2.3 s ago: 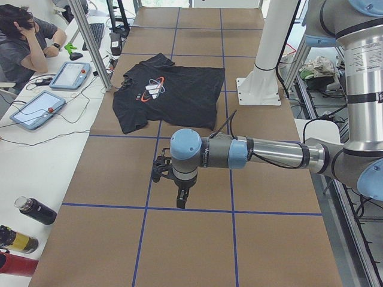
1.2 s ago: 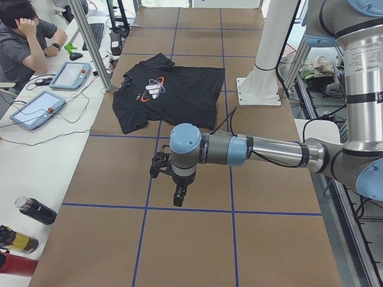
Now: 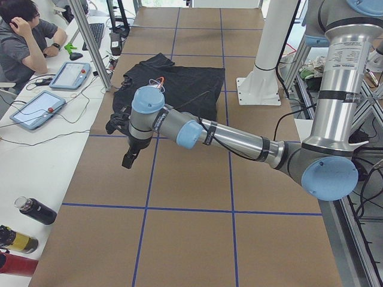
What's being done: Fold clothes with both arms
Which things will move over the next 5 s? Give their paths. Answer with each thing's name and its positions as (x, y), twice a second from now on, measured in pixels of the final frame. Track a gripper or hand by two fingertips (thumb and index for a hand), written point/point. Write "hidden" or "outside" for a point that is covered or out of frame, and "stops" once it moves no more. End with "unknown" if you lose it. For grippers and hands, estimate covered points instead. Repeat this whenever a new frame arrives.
human hand on the left: (14, 27)/(11, 23) (13, 27)/(11, 22) (13, 26)/(11, 22) (14, 26)/(12, 20) (15, 25)/(13, 18) (16, 25)/(16, 16) (18, 24)/(19, 16) (22, 24)/(23, 16) (25, 23)/(27, 17) (27, 23)/(28, 17) (18, 25)/(18, 18)
robot's left gripper: (129, 166)/(140, 149) (122, 157)/(134, 140) (125, 153)/(137, 137) stops
robot's right gripper: (187, 6)/(184, 1) (171, 19)/(167, 15) (160, 40)/(158, 35) (156, 52)/(155, 46) (158, 56)/(157, 50) (159, 57)/(158, 52) (159, 56)/(159, 52) (159, 56)/(159, 53) (159, 55)/(159, 54) (157, 54)/(157, 54) (151, 58)/(151, 58)

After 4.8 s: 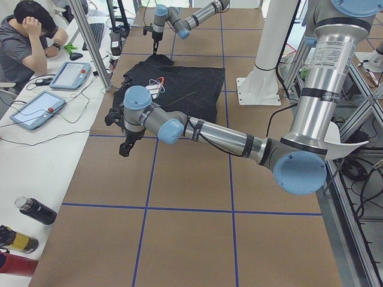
human hand on the left: (25, 24)/(26, 17) (13, 26)/(12, 19) (14, 25)/(14, 18) (34, 33)/(36, 31) (55, 42)/(57, 43) (61, 45)/(64, 48) stops
human hand on the right: (46, 51)/(45, 55) (45, 51)/(44, 55) (45, 51)/(44, 55) (50, 48)/(51, 52) (55, 45)/(57, 49) stops
robot's left gripper: (126, 155)/(138, 140) (126, 155)/(138, 139) (126, 155)/(138, 140) (126, 154)/(138, 139) (123, 149)/(135, 135) (121, 145)/(130, 131) (120, 142)/(126, 129) (122, 137)/(125, 124) (122, 136)/(124, 124) (122, 135)/(123, 127) (123, 135)/(125, 128)
robot's right gripper: (154, 55)/(154, 55) (149, 62)/(149, 62) (150, 72)/(150, 72) (153, 77)/(154, 76) (154, 75)/(155, 68) (159, 54)/(158, 47) (165, 41)/(163, 35) (167, 34)/(165, 28) (169, 23)/(167, 18) stops

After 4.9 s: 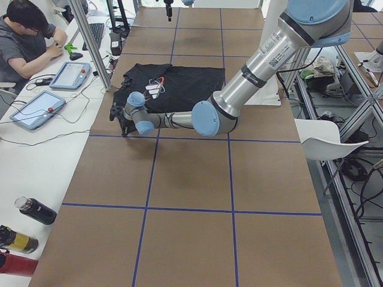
robot's left gripper: (123, 135)/(125, 128) (124, 133)/(125, 130) (124, 131)/(124, 130) (124, 123)/(124, 122) (131, 108)/(131, 108) (137, 96)/(137, 96) (139, 94)/(139, 94) (140, 94)/(139, 89) (150, 102)/(152, 90) (170, 107)/(174, 94) (183, 117)/(187, 103)
robot's right gripper: (170, 21)/(168, 16) (169, 21)/(168, 16) (169, 21)/(167, 16) (169, 21)/(167, 16) (169, 21)/(167, 16) (169, 21)/(167, 16) (169, 22)/(167, 17) (169, 23)/(167, 18) (170, 27)/(170, 23) (188, 36)/(189, 31) (206, 47)/(207, 42)

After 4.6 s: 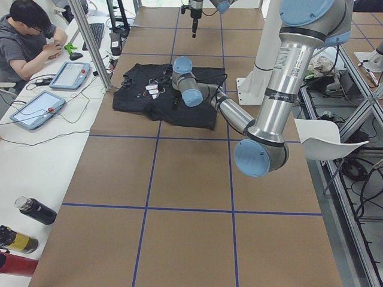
robot's left gripper: (174, 109)/(177, 96) (187, 121)/(191, 107) (199, 127)/(203, 113) (206, 128)/(210, 115) (207, 130)/(210, 118) (209, 129)/(211, 121) (212, 129)/(214, 122) (214, 131)/(216, 124) (215, 128)/(215, 127) (216, 124)/(216, 124) (217, 123)/(217, 123)
robot's right gripper: (193, 38)/(194, 33) (210, 51)/(211, 45) (220, 58)/(220, 52) (220, 59)/(221, 53) (220, 59)/(221, 53) (220, 59)/(221, 53) (220, 59)/(221, 53) (220, 59)/(221, 53) (220, 59)/(221, 53) (220, 60)/(220, 54) (220, 66)/(220, 60)

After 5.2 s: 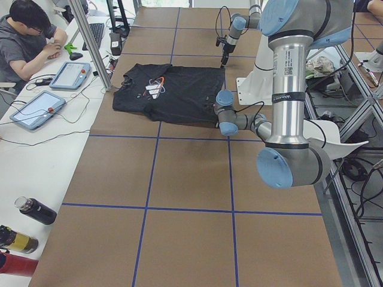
black printed T-shirt: (171, 93) (171, 93) (171, 93) (171, 93) (171, 93) (171, 93) (173, 93) (176, 94) (180, 95) (180, 95) (176, 94)
human hand on the right: (55, 42)/(59, 47) (55, 42)/(59, 47) (55, 42)/(59, 47) (55, 42)/(59, 47) (55, 42)/(59, 47) (54, 43)/(57, 48) (53, 45)/(54, 49) (52, 46)/(53, 50) stops
robot's left gripper: (217, 123)/(217, 123) (217, 123)/(217, 123) (217, 123)/(217, 123) (217, 123)/(217, 123) (217, 123)/(217, 123) (217, 122)/(217, 122) (222, 113)/(222, 113) (238, 98)/(238, 97) (239, 95)/(239, 95) (210, 100)/(210, 100) (185, 95)/(185, 95)
robot's right gripper: (221, 68)/(221, 62) (222, 69)/(222, 66) (222, 70)/(223, 67) (223, 70)/(223, 68) (223, 70)/(223, 69) (223, 69)/(223, 69) (222, 64)/(222, 64) (231, 51)/(231, 51) (236, 45)/(236, 45) (213, 49)/(213, 49) (197, 42)/(197, 42)

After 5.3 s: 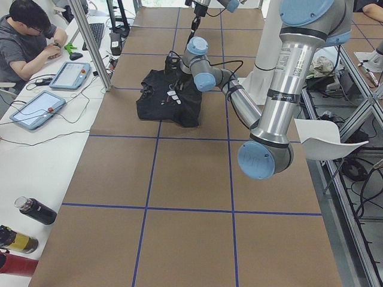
robot's left gripper: (177, 89)/(177, 89) (168, 90)/(168, 89) (157, 98)/(157, 97) (148, 109)/(148, 109) (148, 119)/(149, 119) (149, 121)/(149, 121) (146, 118)/(149, 112) (154, 111)/(160, 98) (167, 119)/(173, 105) (182, 125)/(187, 112) (183, 126)/(188, 114)
robot's right gripper: (191, 37)/(191, 37) (180, 38)/(180, 38) (169, 43)/(169, 43) (162, 48)/(162, 48) (160, 54)/(160, 53) (160, 55)/(160, 54) (159, 56)/(161, 54) (160, 50)/(163, 45) (171, 41)/(172, 35) stops

